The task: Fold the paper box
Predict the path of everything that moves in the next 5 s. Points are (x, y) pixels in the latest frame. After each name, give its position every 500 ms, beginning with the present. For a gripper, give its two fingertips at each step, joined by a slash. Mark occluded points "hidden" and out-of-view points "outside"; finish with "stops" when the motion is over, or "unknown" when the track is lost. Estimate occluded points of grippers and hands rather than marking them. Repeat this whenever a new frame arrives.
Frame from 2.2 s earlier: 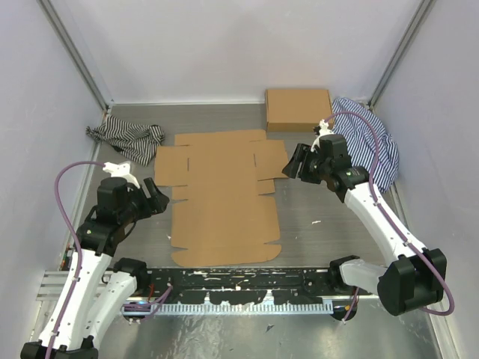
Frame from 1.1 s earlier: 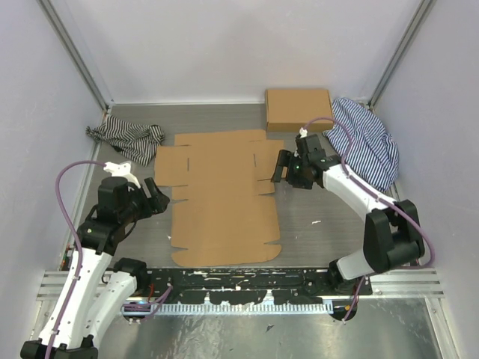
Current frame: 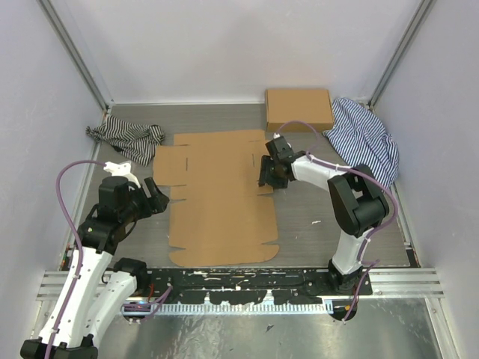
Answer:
flat brown cardboard box blank: (221, 197) (218, 197) (217, 197) (217, 197) (216, 197) (212, 197) (229, 199) (241, 201) (236, 208) (232, 214) (231, 215)
robot's left gripper: (148, 203)/(167, 198) (148, 203)/(167, 198) (148, 203)/(167, 198) (148, 203)/(167, 198) (148, 203)/(167, 198) (148, 203)/(167, 198) (151, 204)/(169, 197) (168, 219)/(183, 207) (172, 214)/(187, 203) (178, 209)/(192, 199) (175, 211)/(189, 202)
robot's right gripper: (260, 185)/(273, 187) (264, 184)/(267, 185) (258, 177)/(269, 178) (255, 180)/(275, 183) (255, 187)/(268, 189) (257, 185)/(258, 185) (273, 180)/(273, 180) (282, 184)/(282, 184) (277, 194)/(277, 194) (273, 195)/(273, 195) (272, 194)/(272, 194)

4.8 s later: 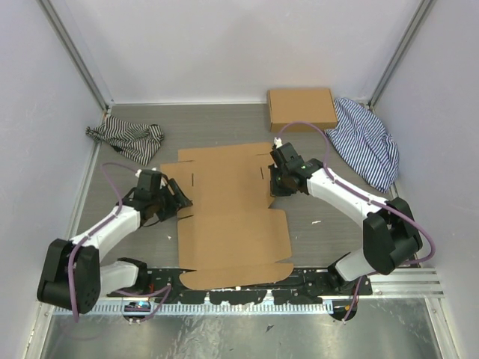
robot's left gripper: (177, 212)/(191, 203) (173, 213)/(186, 204) (173, 219)/(187, 210) (174, 219)/(187, 210) (174, 217)/(186, 208) (174, 213)/(185, 205) (170, 217)/(183, 208) (171, 219)/(184, 210) (175, 216)/(185, 208) (178, 211)/(186, 205) (182, 207)/(191, 201)

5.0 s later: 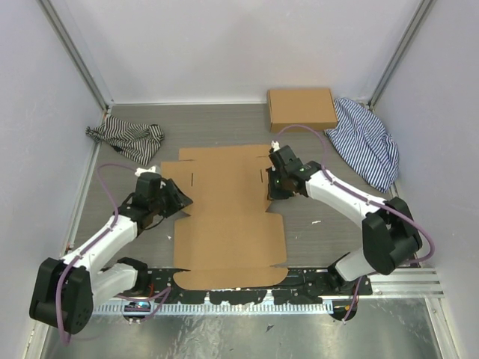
robot's left gripper: (182, 206)/(191, 200) (187, 205)/(196, 200) (196, 206)/(205, 201) (199, 204)/(208, 199) (199, 204)/(208, 200) (199, 204)/(208, 200) (199, 204)/(207, 200) (190, 208)/(202, 202) (175, 161)/(191, 151) (179, 154)/(194, 146) (176, 156)/(190, 147)
robot's right gripper: (269, 198)/(269, 198) (259, 197)/(264, 197) (257, 195)/(273, 196) (264, 194)/(281, 196) (267, 197)/(284, 201) (253, 197)/(267, 199) (246, 198)/(258, 199) (247, 190)/(262, 191) (258, 133)/(276, 135) (256, 144)/(274, 147) (255, 142)/(273, 145)

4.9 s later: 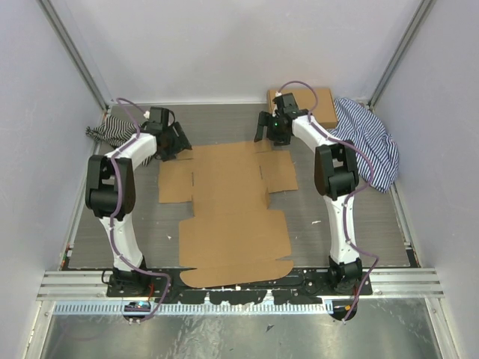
flat brown cardboard box blank: (231, 213) (231, 213) (231, 213) (231, 213) (232, 212) (233, 213) (229, 227) stops
robot's left gripper: (175, 156)/(190, 147) (177, 157)/(190, 149) (176, 154)/(189, 147) (178, 150)/(190, 144) (180, 150)/(188, 145) (181, 148)/(188, 143) (185, 150)/(190, 146) (174, 161)/(185, 154) (164, 167)/(173, 158) (166, 162)/(174, 153) (171, 158)/(177, 151)
robot's right gripper: (256, 141)/(274, 144) (254, 142)/(272, 144) (254, 143)/(271, 144) (255, 143)/(271, 144) (255, 143)/(271, 144) (261, 143)/(271, 144) (262, 154)/(267, 154) (240, 156)/(243, 156) (230, 165)/(230, 165) stops

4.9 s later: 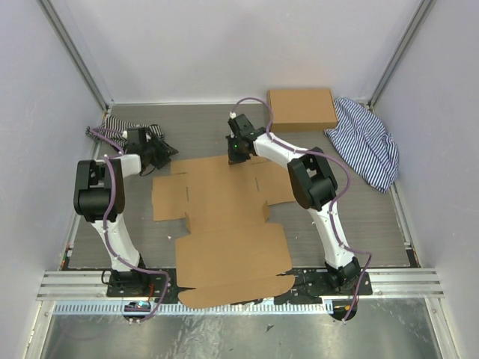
robot's left gripper: (170, 159)/(176, 151) (173, 160)/(179, 153) (182, 134)/(189, 128) (192, 145)/(199, 140) (197, 150)/(204, 146) (195, 163)/(202, 160) (200, 176)/(209, 173) (175, 158)/(184, 155) (180, 160)/(187, 158) (186, 162)/(191, 160) (188, 164)/(192, 162)
robot's right gripper: (231, 163)/(231, 163) (231, 163)/(232, 163) (233, 164)/(234, 164) (234, 191)/(235, 191) (234, 214)/(234, 214) (237, 219)/(237, 219) (236, 218)/(236, 218) (235, 218)/(236, 218) (233, 217)/(233, 216) stops

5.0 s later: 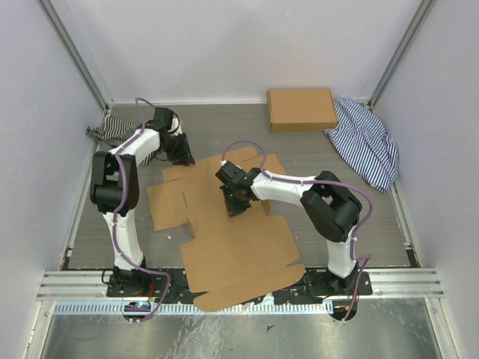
flat brown cardboard box blank: (228, 227) (229, 226) (229, 226) (229, 226) (229, 225) (229, 226) (230, 226) (238, 217) (246, 199) stops
robot's left gripper: (189, 164)/(193, 162) (176, 158)/(181, 157) (175, 162)/(180, 161) (178, 161)/(182, 160) (179, 164)/(184, 162) (184, 162)/(188, 161) (188, 170)/(192, 169) (186, 170)/(186, 170) (183, 169)/(183, 169) (184, 175)/(184, 175) (189, 178)/(189, 178)
robot's right gripper: (232, 214)/(232, 214) (232, 213)/(233, 213) (232, 213)/(233, 213) (232, 213)/(233, 213) (232, 213)/(233, 213) (233, 213)/(233, 213) (233, 213)/(233, 213) (240, 189)/(247, 188) (265, 142)/(273, 141) (245, 132)/(257, 127) (238, 127)/(244, 113)

